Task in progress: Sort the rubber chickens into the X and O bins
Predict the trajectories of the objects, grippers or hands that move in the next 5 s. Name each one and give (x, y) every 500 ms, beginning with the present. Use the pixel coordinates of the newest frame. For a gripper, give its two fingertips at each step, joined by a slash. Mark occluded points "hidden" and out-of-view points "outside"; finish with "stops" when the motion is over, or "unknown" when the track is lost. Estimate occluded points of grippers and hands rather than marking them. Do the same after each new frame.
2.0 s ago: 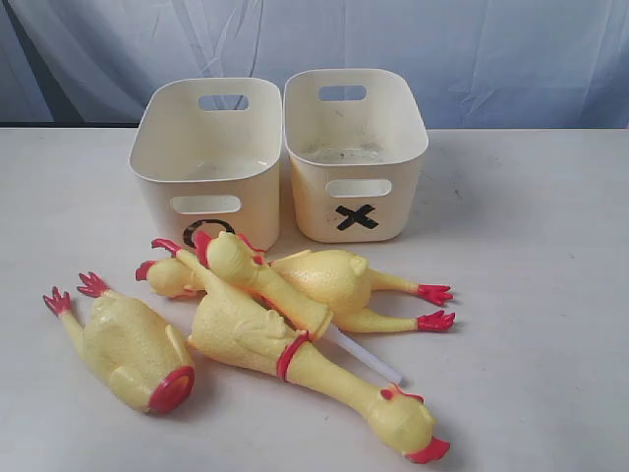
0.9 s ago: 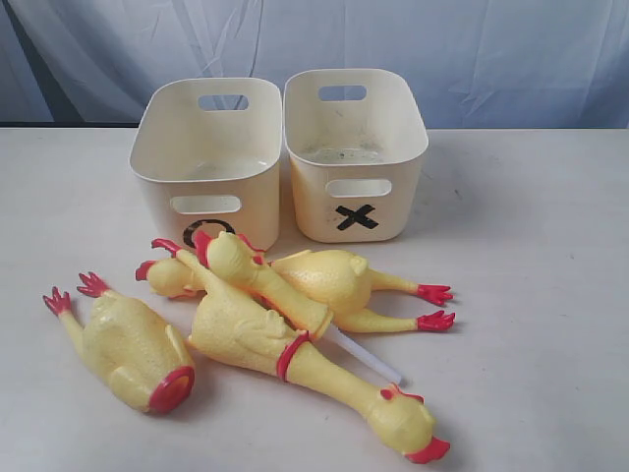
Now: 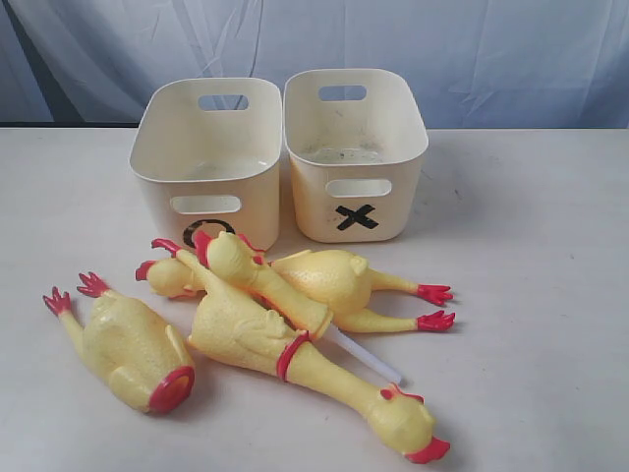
robot's right gripper: outside outside outside outside (573, 215)/(573, 215) (370, 265)/(370, 265) (274, 275)/(274, 275) (238, 300)/(270, 264) (241, 278)/(273, 243) (247, 297)/(275, 267) (252, 293)/(270, 273)

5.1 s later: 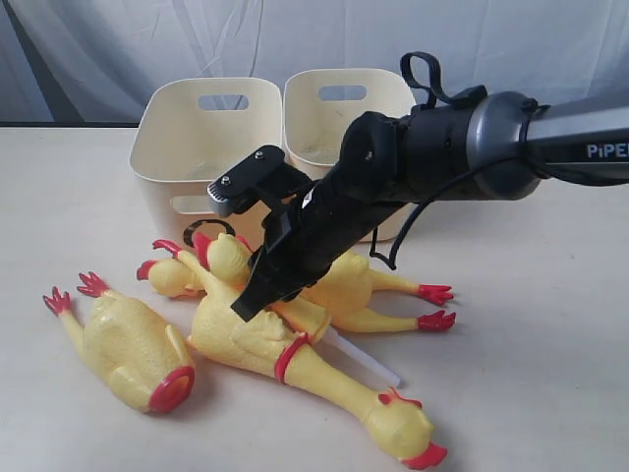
rubber chicken head with white tube: (277, 296) (261, 219) (279, 157) (320, 106) (346, 96) (350, 139) stops
robot's right gripper: (253, 292)/(270, 273) (247, 249)/(263, 233) (239, 23)/(263, 14) outside (340, 86)/(362, 82) (330, 78)/(378, 71) (291, 94)/(339, 79) (283, 209)/(325, 184) (315, 316)/(349, 282) (302, 379)/(335, 334) (296, 382)/(329, 332)

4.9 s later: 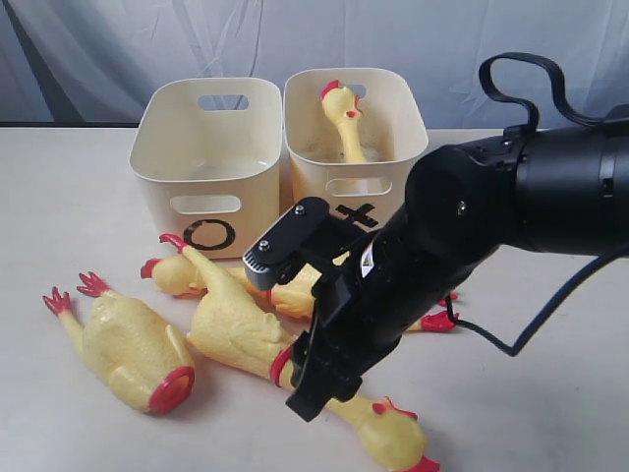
robot's left gripper: outside outside outside outside outside/(5, 213) (86, 290)/(90, 346) (134, 313)/(119, 365) (143, 303)/(120, 369) (125, 235)/(147, 293) (94, 282)/(150, 305) (81, 320)/(144, 329)
robot's right gripper: (298, 388)/(331, 337) (293, 377)/(327, 328) (307, 362)/(339, 311) (313, 352)/(345, 302) (314, 352)/(345, 301) (314, 352)/(346, 302) (315, 353)/(347, 303) (314, 353)/(348, 304) (314, 353)/(348, 304) (309, 355)/(344, 308) (305, 357)/(342, 311)

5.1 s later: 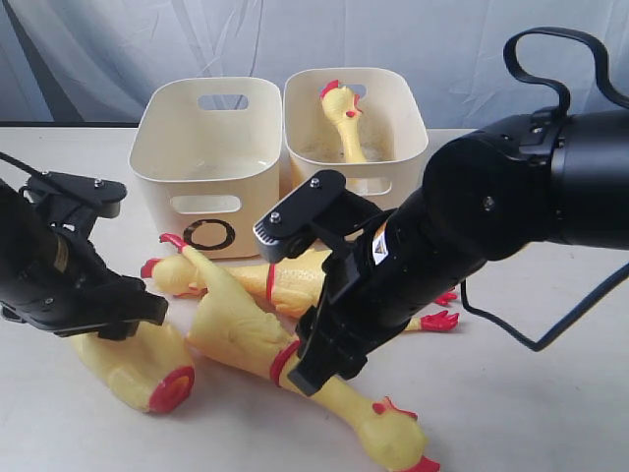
headless rubber chicken body: (129, 347) (129, 344) (129, 346) (115, 343) (90, 337) (66, 331) (67, 273) (74, 203) (82, 133) (134, 99) (186, 66)
robot's left gripper: (73, 314)/(136, 326) (79, 304)/(141, 304) (105, 327)/(160, 327) (96, 338)/(144, 341) (49, 303)/(94, 310) (42, 285)/(86, 294) (36, 255)/(79, 265) (45, 178)/(84, 191) (61, 88)/(98, 102) (103, 34)/(135, 43) (166, 36)/(194, 41)
robot's right gripper: (305, 358)/(342, 312) (305, 359)/(342, 313) (305, 360)/(342, 313) (305, 360)/(342, 313) (309, 354)/(347, 307) (319, 340)/(359, 290) (357, 330)/(397, 279) (391, 325)/(434, 272) (396, 325)/(440, 273) (396, 325)/(440, 273) (444, 345)/(490, 293)

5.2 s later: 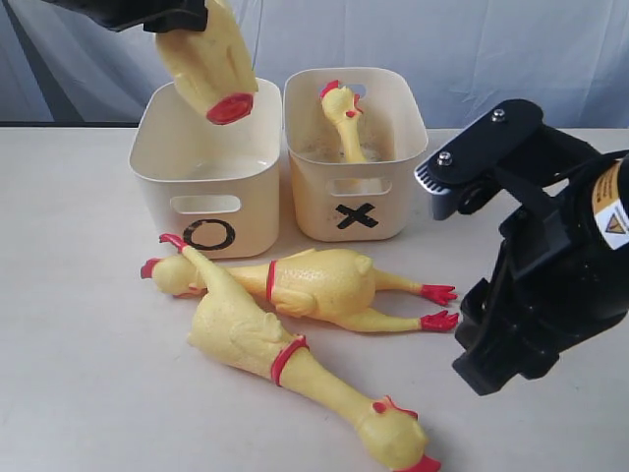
headless rubber chicken body: (206, 52) (248, 54) (288, 58) (316, 76) (325, 125) (326, 137) (327, 149) stops
robot's left gripper: (176, 15)/(204, 19) (204, 7)/(229, 8) (257, 25)/(279, 27) (301, 44)/(321, 49) (305, 53)/(331, 61) (303, 53)/(327, 63) (293, 83)/(293, 83) (266, 126)/(267, 126) (229, 196)/(229, 196) (254, 319)/(253, 323) (282, 292)/(262, 353)
robot's right gripper: (468, 342)/(516, 289) (510, 362)/(560, 308) (519, 363)/(569, 308) (519, 362)/(570, 308) (516, 360)/(567, 306) (515, 359)/(566, 305) (511, 355)/(562, 302) (494, 355)/(546, 303) (434, 378)/(482, 323) (439, 383)/(486, 326) (494, 449)/(539, 388)

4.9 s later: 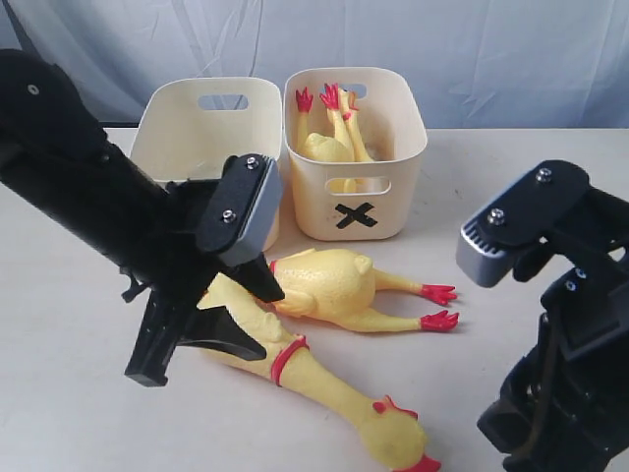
whole rubber chicken: (287, 358) (287, 358) (287, 358) (282, 360) (270, 365) (271, 363) (277, 357) (283, 349) (277, 367) (284, 349) (290, 331)
whole rubber chicken: (309, 287) (309, 287) (310, 286) (311, 285) (309, 285) (307, 284) (302, 284) (297, 287) (277, 298) (272, 291) (267, 283)
robot's left gripper: (274, 297)/(255, 354) (324, 324)/(298, 384) (329, 353)/(306, 409) (332, 360)/(312, 415) (287, 335)/(259, 388) (284, 325)/(256, 377) (284, 328)/(263, 374) (274, 312)/(259, 363) (258, 330)/(243, 382) (265, 294)/(254, 343) (258, 291)/(246, 339)
robot's right gripper: (488, 434)/(532, 372) outside/(564, 427) (527, 466)/(572, 407) (526, 464)/(571, 405) (524, 462)/(569, 403) stops

